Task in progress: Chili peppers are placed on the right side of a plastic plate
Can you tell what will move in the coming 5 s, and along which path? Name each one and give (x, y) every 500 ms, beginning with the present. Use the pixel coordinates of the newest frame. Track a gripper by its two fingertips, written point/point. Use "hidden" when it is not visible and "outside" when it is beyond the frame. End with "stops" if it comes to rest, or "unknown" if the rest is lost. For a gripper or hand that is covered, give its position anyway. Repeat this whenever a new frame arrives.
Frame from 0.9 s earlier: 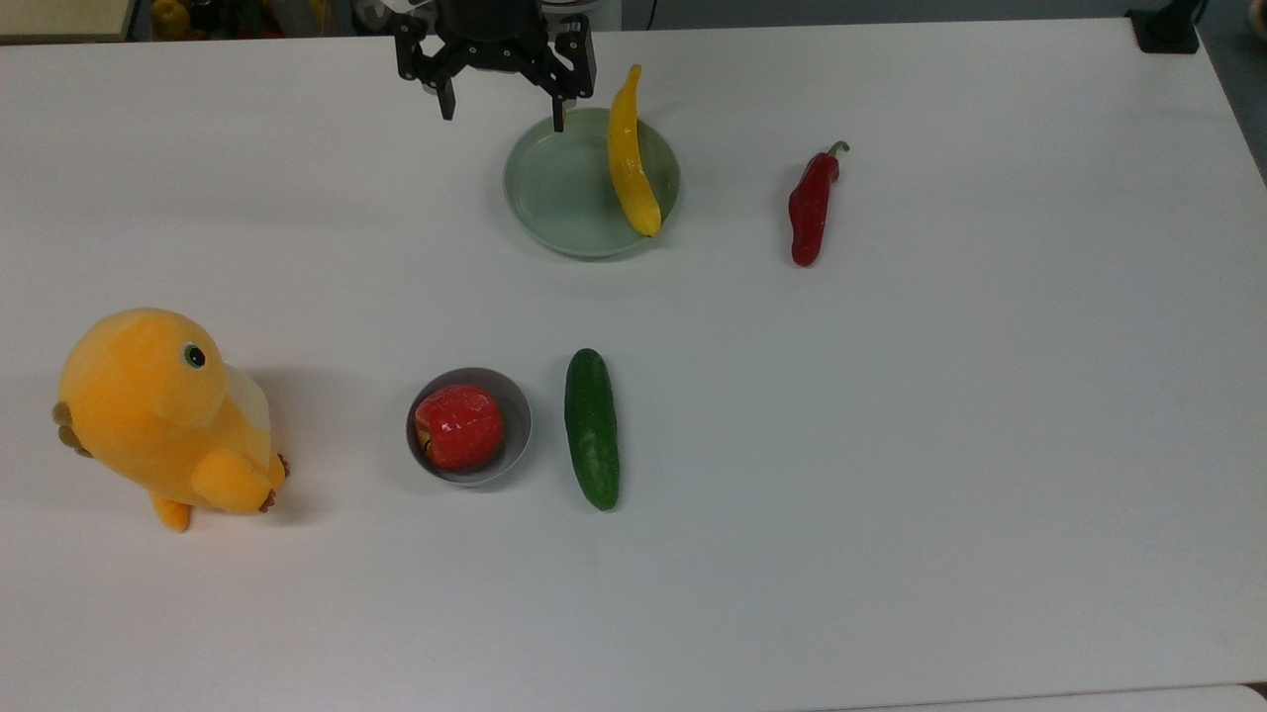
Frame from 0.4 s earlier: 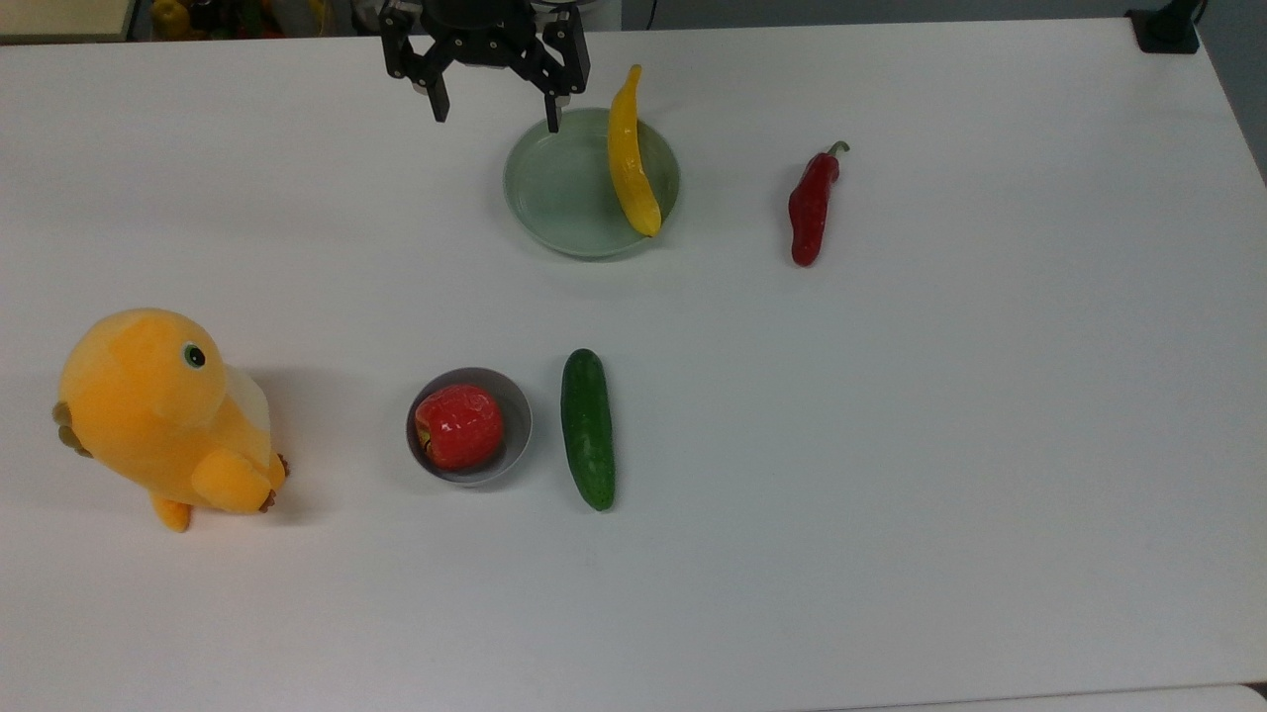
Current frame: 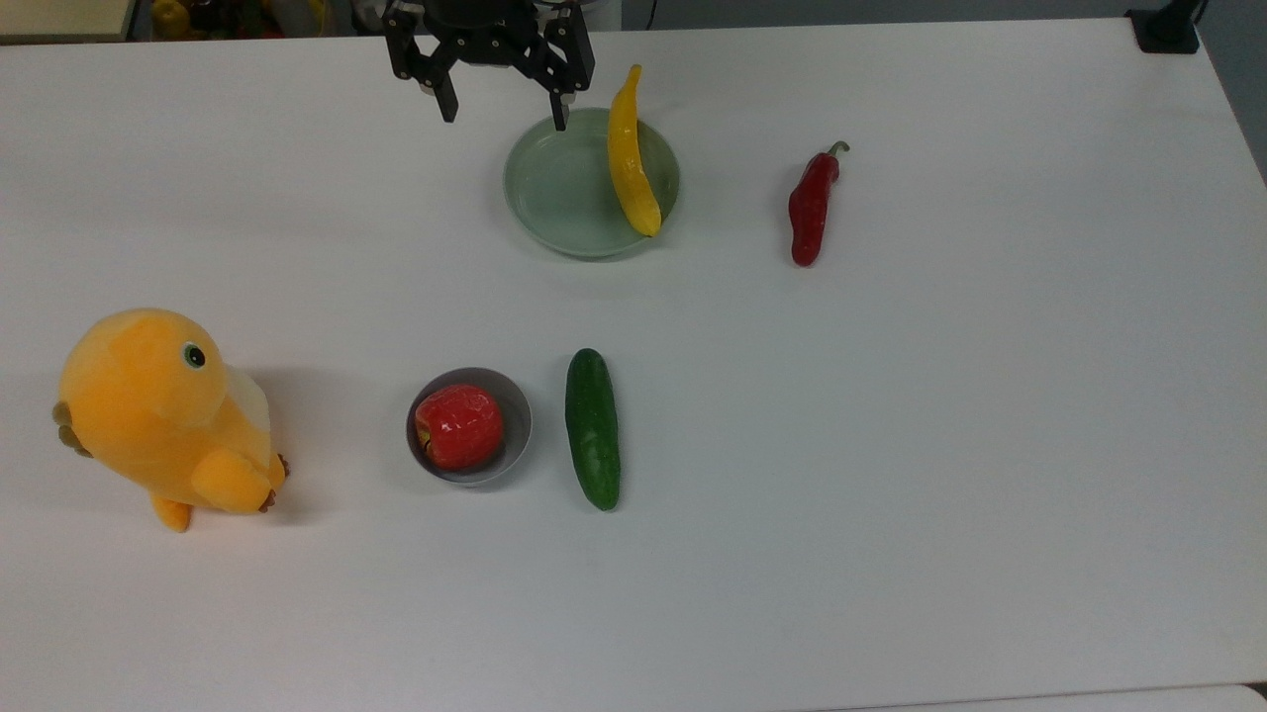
red chili pepper: (812, 204) (812, 204) (812, 204) (812, 204) (812, 204) (812, 204) (812, 204) (812, 204) (813, 204) (783, 205) (682, 183)
gripper: (455, 114)/(554, 122) (447, 85)/(545, 73) (521, 86)/(618, 76) (663, 113)/(758, 120) (726, 126)/(814, 137) (740, 171)/(820, 186) (763, 186)/(842, 200) (778, 194)/(851, 206) (797, 201)/(833, 206) (781, 210)/(819, 214) (655, 176)/(694, 177)

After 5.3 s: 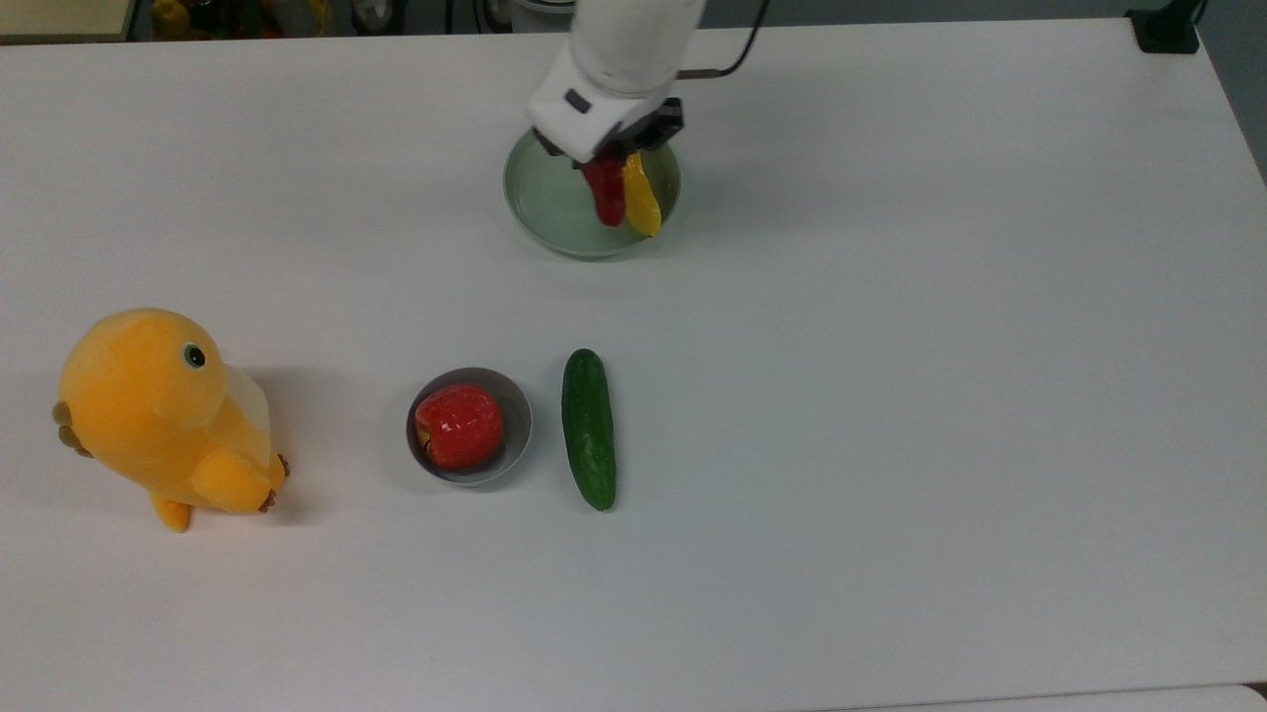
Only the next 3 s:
red chili pepper: (604, 160) (498, 165) (463, 189) (461, 204) stops
gripper: (582, 158)/(621, 156) (471, 158)/(510, 156) (439, 186)/(478, 186) (437, 197)/(483, 197) (412, 197)/(495, 200) (461, 179)/(555, 196) (527, 142)/(626, 155)

